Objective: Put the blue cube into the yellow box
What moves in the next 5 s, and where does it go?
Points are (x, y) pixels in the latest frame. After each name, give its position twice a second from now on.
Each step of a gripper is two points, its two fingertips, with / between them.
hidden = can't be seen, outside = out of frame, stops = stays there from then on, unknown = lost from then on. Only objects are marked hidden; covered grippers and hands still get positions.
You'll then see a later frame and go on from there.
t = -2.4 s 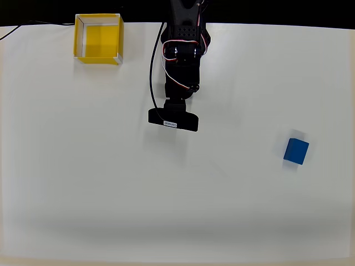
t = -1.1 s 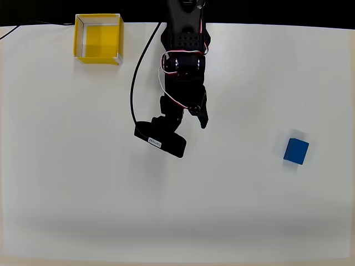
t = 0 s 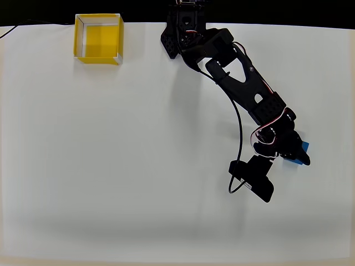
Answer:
blue cube: (296, 151) (296, 151) (296, 151) (296, 151) (296, 151) (296, 152) (288, 155) (275, 158) (270, 168) (226, 187) (134, 176)
gripper: (276, 152)/(305, 164) (281, 151)/(309, 163) (281, 154)/(308, 165) (287, 149)/(311, 158) (289, 147)/(306, 152) (290, 149)/(304, 153) (285, 150)/(298, 153) (267, 154)/(281, 158) (268, 160)/(283, 163) (230, 184)/(247, 188) (129, 178)/(143, 189)

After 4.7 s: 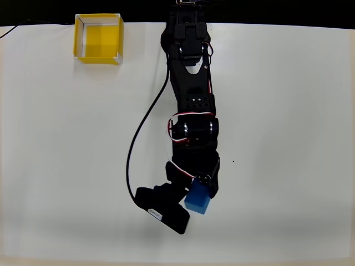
blue cube: (198, 197) (92, 161) (62, 84) (69, 56) (84, 41) (98, 31) (102, 37) stops
gripper: (190, 190)/(206, 196) (91, 154)/(102, 167) (56, 72)/(58, 88) (77, 34)/(75, 49) (96, 27)/(93, 42) (103, 24)/(100, 38) (102, 23)/(98, 40) (97, 46)/(97, 46) (145, 119)/(145, 119) (181, 115)/(181, 115) (178, 102)/(178, 102)

